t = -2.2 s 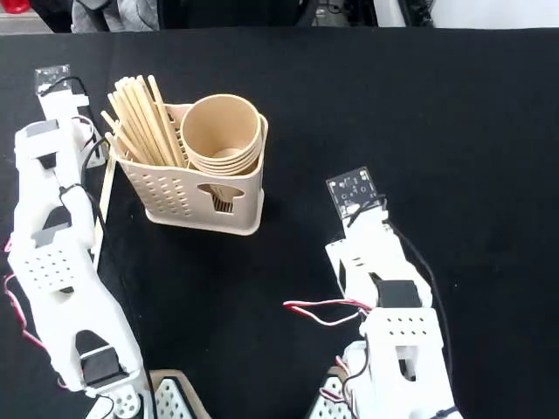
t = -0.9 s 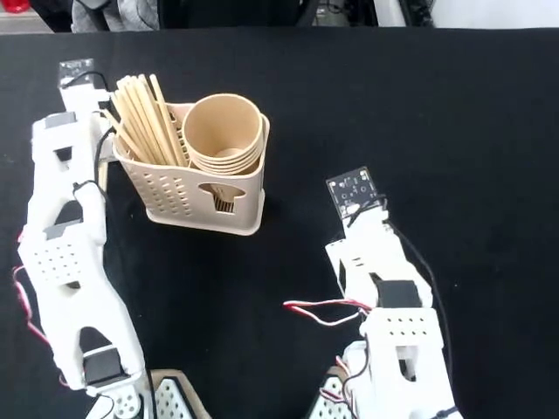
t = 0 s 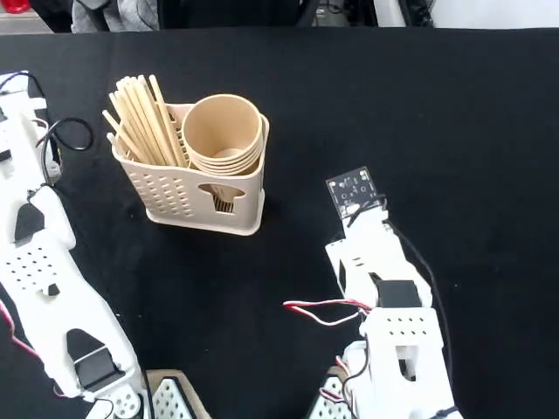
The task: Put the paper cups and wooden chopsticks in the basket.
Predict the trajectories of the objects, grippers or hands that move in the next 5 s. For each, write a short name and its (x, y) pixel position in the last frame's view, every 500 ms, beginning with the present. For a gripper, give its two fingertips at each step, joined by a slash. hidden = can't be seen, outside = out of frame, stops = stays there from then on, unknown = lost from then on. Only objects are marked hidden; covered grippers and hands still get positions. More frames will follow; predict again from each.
pair of wooden chopsticks: hidden (52, 208) (52, 208) (52, 208) (52, 208) (32, 224) (15, 223) (2, 218) hidden (13, 144) (58, 72)
left gripper: (51, 179)/(39, 182) (24, 164)/(9, 169) outside (51, 180)/(28, 188) (51, 180)/(43, 182) (23, 175)/(15, 178) outside outside outside (0, 145)/(0, 152) (0, 42)/(0, 45)

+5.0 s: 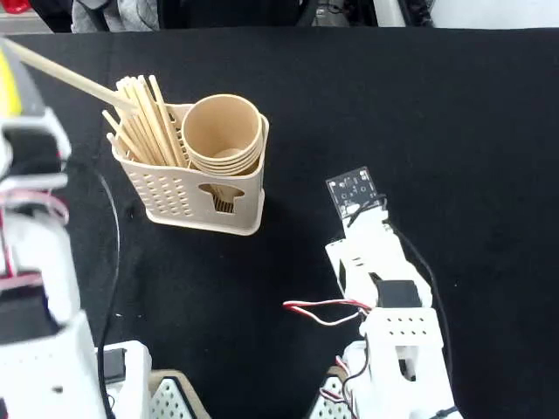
pair of wooden chopsticks: (58, 72) (97, 60) (134, 93) (162, 129) stops
left gripper: (0, 42)/(0, 45) (76, 26)/(63, 30) (111, 69)/(93, 73) (126, 130)/(108, 133) (105, 204)/(95, 206) (106, 248)/(98, 249) (107, 256)/(100, 257) stops
right gripper: (355, 234)/(348, 237) (355, 234)/(348, 237) (355, 234)/(348, 237) (355, 234)/(348, 237) (355, 234)/(348, 237) (355, 234)/(348, 237) (353, 240)/(346, 243) (350, 248)/(342, 251) (350, 258)/(342, 261) stops

